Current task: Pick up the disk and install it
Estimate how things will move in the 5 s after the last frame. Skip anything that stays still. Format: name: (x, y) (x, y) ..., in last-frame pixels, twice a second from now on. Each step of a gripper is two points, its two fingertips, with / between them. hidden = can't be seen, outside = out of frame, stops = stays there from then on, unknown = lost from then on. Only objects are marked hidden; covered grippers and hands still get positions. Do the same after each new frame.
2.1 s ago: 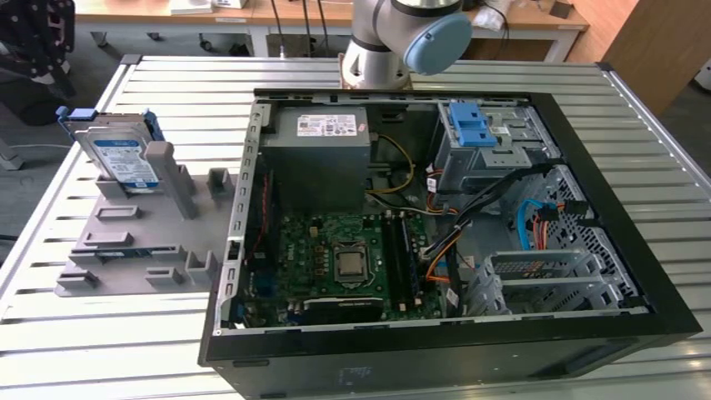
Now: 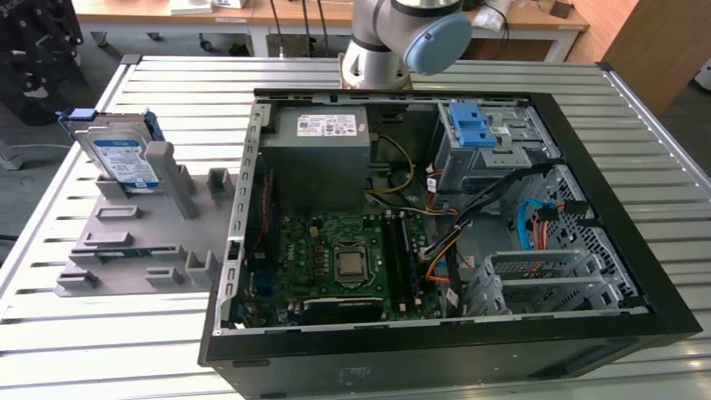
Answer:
gripper: (80, 90)/(61, 111) (84, 93)/(62, 118) (86, 97)/(66, 121) (88, 100)/(68, 125) (88, 101)/(70, 126) (89, 101)/(72, 127) (90, 101)/(71, 129) (93, 104)/(74, 132) (95, 108)/(76, 136) (95, 109)/(77, 137) (95, 115)/(80, 138)

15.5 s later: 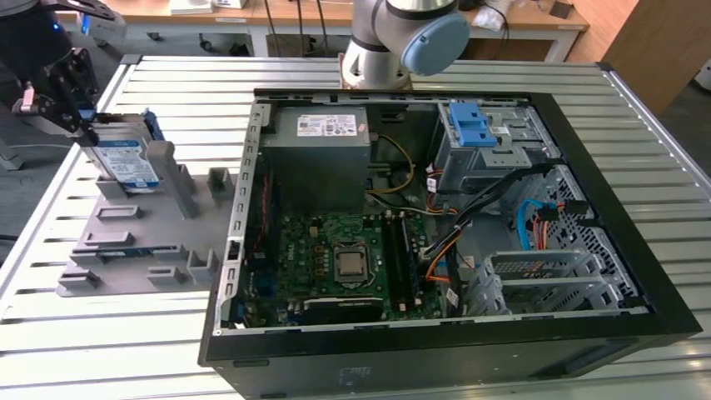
gripper: (98, 131)/(89, 147) (97, 133)/(90, 146) (96, 131)/(88, 144) (95, 129)/(87, 142) (95, 129)/(87, 142) (94, 127)/(86, 141) (94, 127)/(86, 141) (94, 127)/(86, 141) (92, 125)/(85, 139) (90, 122)/(82, 135) (88, 119)/(80, 132)

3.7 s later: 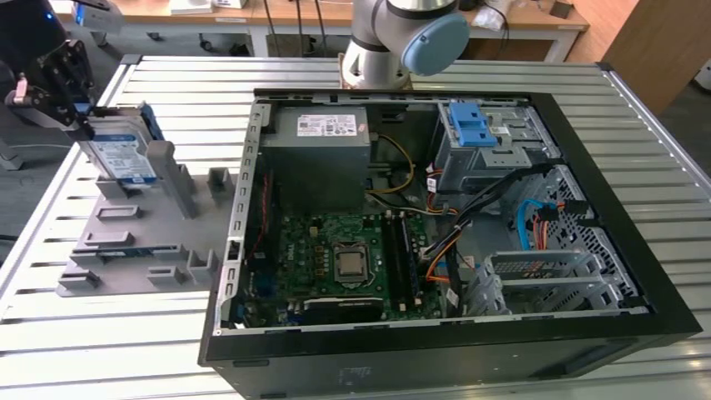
hard disk in blue caddy: (116, 147) (115, 144) (114, 142) (112, 140) (111, 138) (110, 136) (109, 132) (108, 129) (107, 127) (106, 124) (105, 121)
gripper: (93, 127)/(86, 140) (92, 124)/(84, 138) (89, 121)/(82, 134) (87, 118)/(79, 131) (85, 115)/(77, 128) (83, 112)/(75, 125) (81, 109)/(73, 122) (79, 105)/(71, 118) (77, 102)/(68, 115) (75, 99)/(66, 112) (73, 95)/(64, 109)

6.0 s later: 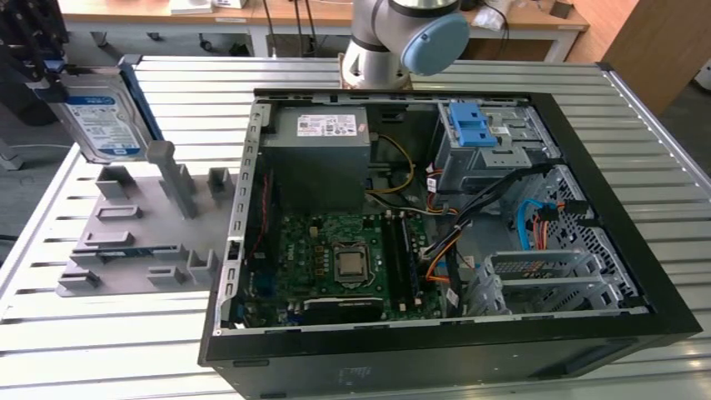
hard disk in blue caddy: (102, 114) (101, 112) (100, 108) (98, 106) (97, 103) (96, 99) (95, 96) (93, 93) (92, 90) (91, 87) (90, 83)
gripper: (69, 89)/(59, 102) (67, 86)/(57, 99) (64, 82)/(55, 95) (63, 79)/(53, 92) (60, 76)/(50, 89) (58, 72)/(48, 86) (56, 69)/(46, 82) (54, 65)/(43, 78) (51, 62)/(41, 75) (49, 58)/(38, 71) (47, 55)/(36, 68)

